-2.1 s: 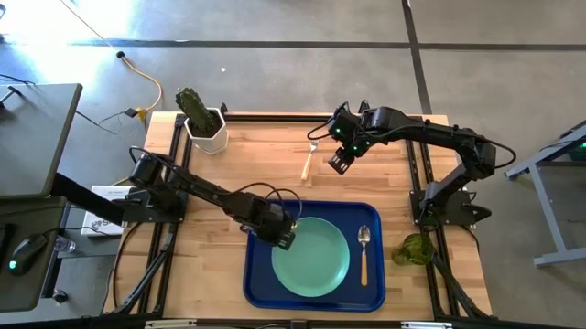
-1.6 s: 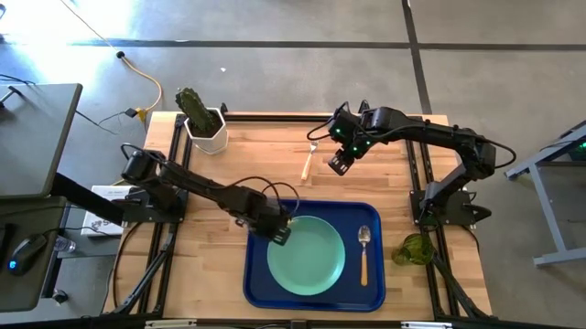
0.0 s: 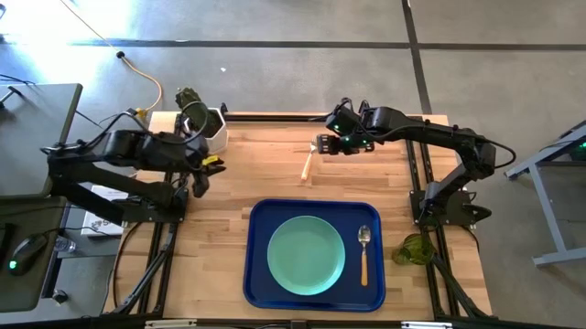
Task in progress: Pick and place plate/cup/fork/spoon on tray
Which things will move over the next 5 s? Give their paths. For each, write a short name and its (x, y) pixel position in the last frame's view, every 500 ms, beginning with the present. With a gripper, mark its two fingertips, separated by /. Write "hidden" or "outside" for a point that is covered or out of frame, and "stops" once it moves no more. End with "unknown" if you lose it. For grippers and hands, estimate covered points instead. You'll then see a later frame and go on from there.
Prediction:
robot's left gripper: (223, 162)/(225, 167) (217, 157)/(218, 162) (216, 152)/(218, 157) (212, 138)/(214, 142) (209, 133)/(212, 137) stops
robot's right gripper: (329, 150)/(337, 149) (318, 125)/(328, 127) (312, 98)/(320, 100) (307, 88)/(314, 88) (307, 103)/(315, 103) (299, 123)/(308, 124) (306, 141)/(316, 142) (305, 154)/(315, 154) (305, 156)/(315, 157) (309, 157)/(316, 157) (314, 159)/(314, 159)

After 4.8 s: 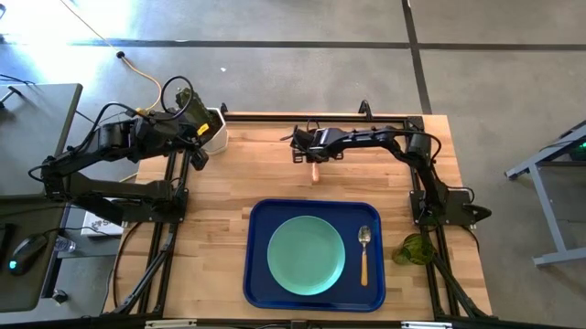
fork with peach handle: (314, 160) (314, 160) (309, 161) (307, 164) (307, 172) (323, 199) (339, 213) (347, 223) (352, 233) (353, 244) (353, 254)
robot's right gripper: (313, 159)/(315, 158) (313, 158)/(314, 158) (308, 157)/(309, 157) (305, 153)/(306, 153) (305, 164)/(306, 164) (322, 192)/(323, 192) (337, 205)/(338, 205) (347, 217)/(349, 217) (351, 232)/(352, 232) (354, 242)/(355, 242) (354, 253)/(355, 253)

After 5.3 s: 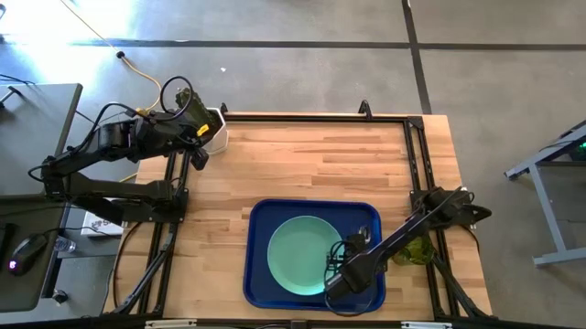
robot's right gripper: (354, 256)/(355, 256) (354, 256)/(355, 256) (353, 257)/(354, 257) (353, 259)/(357, 259) (352, 260)/(356, 260) (352, 260)/(356, 260) (352, 260)/(356, 260) (352, 258)/(359, 258) (353, 256)/(360, 256) (348, 241)/(355, 242) (357, 226)/(364, 226)

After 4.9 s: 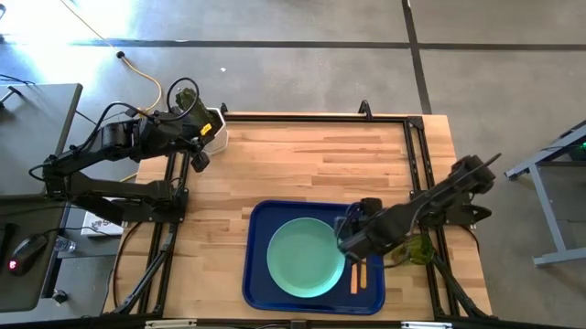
translucent green cup: (414, 250) (414, 250) (414, 250) (414, 250) (414, 250) (414, 250) (395, 221) (376, 191) (344, 151) (316, 130) (313, 137)
robot's left gripper: (211, 132)/(213, 137) (211, 132)/(213, 137) (210, 132)/(213, 136) (210, 132)/(213, 136) (210, 132)/(213, 136) (210, 132)/(213, 136) (210, 132)/(213, 136) (212, 132)/(215, 136) (216, 135)/(219, 139) (220, 139)/(223, 143) (222, 143)/(226, 145)
robot's right gripper: (354, 227)/(361, 227) (370, 224)/(378, 225) (392, 235)/(400, 234) (400, 241)/(408, 241) (398, 249)/(405, 248) (400, 249)/(405, 249) (401, 245)/(401, 245) (377, 202)/(377, 202) (348, 154)/(348, 154) (322, 138)/(322, 138) (322, 148)/(322, 148)

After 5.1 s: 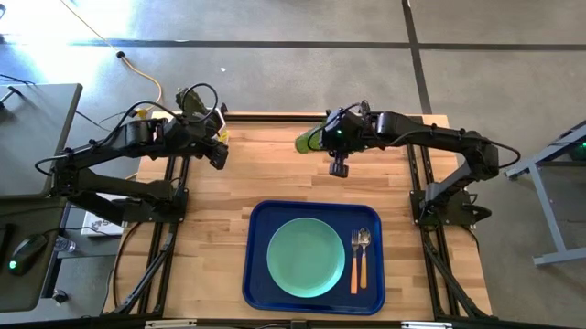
translucent green cup: (314, 140) (318, 154) (323, 169) stops
robot's left gripper: (223, 144)/(226, 146) (225, 149)/(228, 151) (225, 149)/(228, 151) (225, 149)/(228, 151) (225, 148)/(228, 150) (223, 145)/(229, 151) (244, 134)/(246, 144) (260, 122)/(262, 134) (289, 129)/(288, 140) (305, 152)/(303, 162) (312, 164)/(308, 173)
robot's right gripper: (325, 149)/(325, 149) (331, 166)/(331, 166) (331, 178)/(331, 178) (330, 179)/(330, 177) (330, 178)/(329, 173) (323, 168)/(323, 163) (316, 151)/(318, 145) (321, 119)/(325, 115) (332, 103)/(337, 100) (345, 108)/(350, 106) (343, 110)/(348, 107)

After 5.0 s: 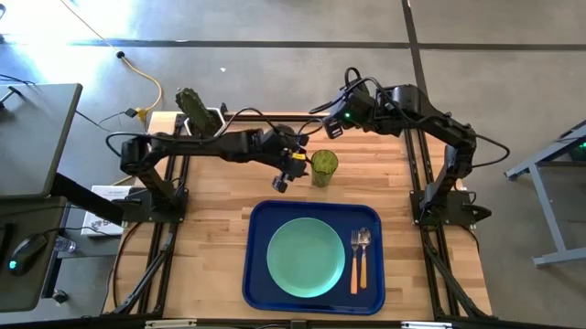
translucent green cup: (323, 168) (323, 168) (323, 168) (320, 166) (312, 160) (305, 154) (286, 161) (268, 187) (265, 207) (266, 217) (268, 219)
robot's left gripper: (312, 164)/(308, 173) (315, 165)/(311, 174) (316, 167)/(311, 175) (315, 167)/(311, 175) (313, 171)/(312, 172) (305, 166)/(305, 166) (283, 169)/(283, 169) (267, 191)/(267, 191) (265, 209)/(265, 209) (263, 217)/(263, 218) (264, 218)/(264, 218)
robot's right gripper: (343, 110)/(348, 107) (343, 110)/(348, 107) (343, 110)/(348, 107) (343, 110)/(348, 107) (343, 110)/(348, 107) (344, 107)/(349, 104) (349, 100)/(354, 97) (352, 98)/(356, 95) (352, 98)/(357, 95) (347, 106)/(351, 103) (344, 111)/(348, 108)

